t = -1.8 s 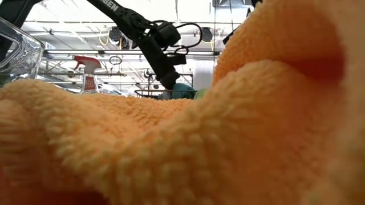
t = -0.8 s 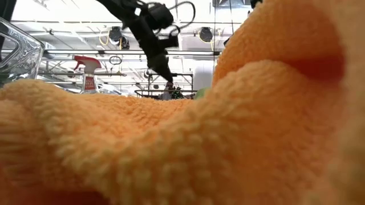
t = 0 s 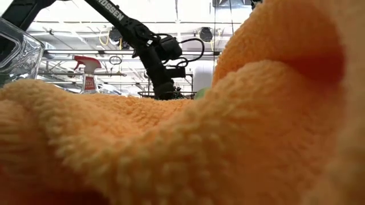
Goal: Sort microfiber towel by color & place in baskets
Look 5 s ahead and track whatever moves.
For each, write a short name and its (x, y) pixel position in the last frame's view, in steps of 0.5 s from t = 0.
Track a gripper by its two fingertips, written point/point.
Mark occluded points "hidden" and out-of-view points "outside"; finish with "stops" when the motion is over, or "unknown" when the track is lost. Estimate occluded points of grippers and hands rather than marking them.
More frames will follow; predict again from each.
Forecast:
green towel: (209, 102) (209, 102) (209, 102) (209, 103) (209, 104) hidden hidden (211, 77) (206, 56) (160, 31) (90, 11)
robot's left gripper: (174, 110)/(174, 110) (174, 95)/(174, 95) (172, 41)/(172, 41) (183, 45)/(183, 44) (199, 101)/(203, 97) (213, 125)/(216, 126) (223, 115)/(224, 115) (229, 69)/(229, 69) (214, 8)/(214, 7) outside outside
robot's right gripper: (227, 59)/(231, 62) (228, 61)/(232, 63) (265, 92)/(266, 90) (261, 90)/(262, 92) (260, 94)/(260, 96) (257, 93)/(258, 94) (257, 91)/(258, 93) (261, 88)/(261, 89) (273, 91)/(269, 91) (283, 88)/(276, 89) (284, 88)/(276, 88)

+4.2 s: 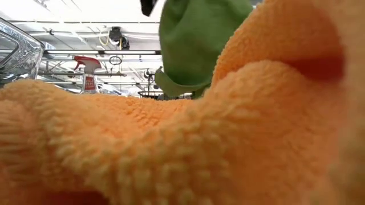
green towel: (202, 43) (132, 23) (62, 3) (17, 14) (8, 7) (3, 18) (3, 43) (5, 67) (5, 74) stops
robot's left gripper: outside outside outside outside outside outside outside outside outside outside (32, 7)/outside
robot's right gripper: (277, 90)/(272, 90) (284, 88)/(277, 89) (283, 87)/(276, 88) (279, 84)/(274, 85) (278, 84)/(273, 85) (278, 84)/(273, 85) (278, 84)/(273, 85) (278, 84)/(273, 85) (276, 83)/(272, 83) (273, 103)/(271, 97) (264, 119)/(263, 114)

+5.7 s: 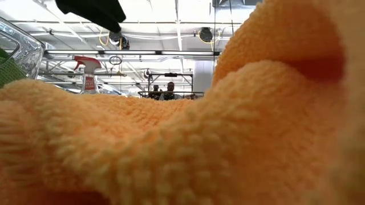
green towel: hidden hidden hidden hidden hidden (234, 67) (222, 49) (221, 50) (220, 51) (214, 46) (177, 26)
robot's left gripper: (121, 29)/(125, 18) (140, 25)/(144, 13) (142, 23)/(148, 11) (148, 23)/(156, 11) (159, 34)/(170, 26) (189, 5)/outside outside (219, 2)/outside (225, 20)/(244, 7) (221, 3)/(222, 3) outside
robot's right gripper: (264, 125)/(262, 121) (265, 138)/(261, 130) (266, 140)/(265, 139) (259, 126)/(259, 126) (255, 100)/(255, 100) (241, 59)/(241, 59) (236, 5)/(236, 5) (230, 8)/(230, 8) (227, 12)/(227, 12) (231, 12)/(230, 13) (240, 29)/(234, 37)

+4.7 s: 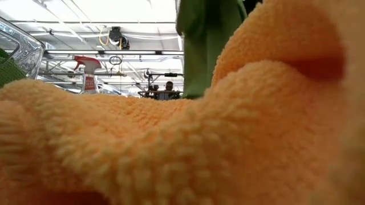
green towel: (5, 73) (5, 73) (5, 73) (5, 73) (5, 73) (5, 74) (5, 76) (6, 77) (5, 80) (5, 84) (5, 86)
green towel: (211, 43) (155, 14) hidden hidden (20, 14) hidden hidden hidden hidden hidden hidden
robot's right gripper: (234, 19)/(231, 22) (242, 35)/(236, 43) (243, 34)/(237, 43) (243, 34)/(236, 42) (244, 36)/(237, 44) (245, 39)/(238, 46) (247, 43)/(239, 49) (246, 43)/(239, 49) (246, 43)/(239, 49) (247, 44)/(240, 50) (248, 46)/(241, 52)

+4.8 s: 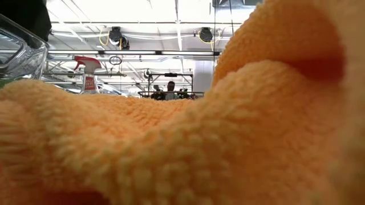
orange towel: hidden hidden hidden hidden hidden hidden hidden hidden (221, 47) (229, 38) (236, 29)
robot's left gripper: outside outside outside (127, 65)/(131, 60) (133, 111)/(139, 116) (131, 135)/(136, 141) (151, 129)/(152, 129) (208, 38)/(209, 38) outside outside outside
robot's right gripper: (248, 45)/(240, 51) (248, 46)/(241, 52) (256, 50)/(248, 57) (278, 39)/(264, 50) (289, 53)/(274, 62) (299, 71)/(284, 78) (309, 67)/(292, 74) (280, 39)/(271, 49) (256, 20)/(254, 34) outside/(245, 21) (246, 9)/(246, 11)

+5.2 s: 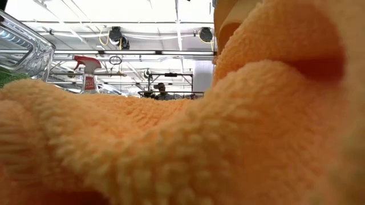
robot's left gripper: outside outside outside outside outside outside outside outside outside (215, 4)/outside (215, 4)/outside
robot's right gripper: (251, 4)/(251, 5) outside outside outside outside outside outside outside outside outside outside

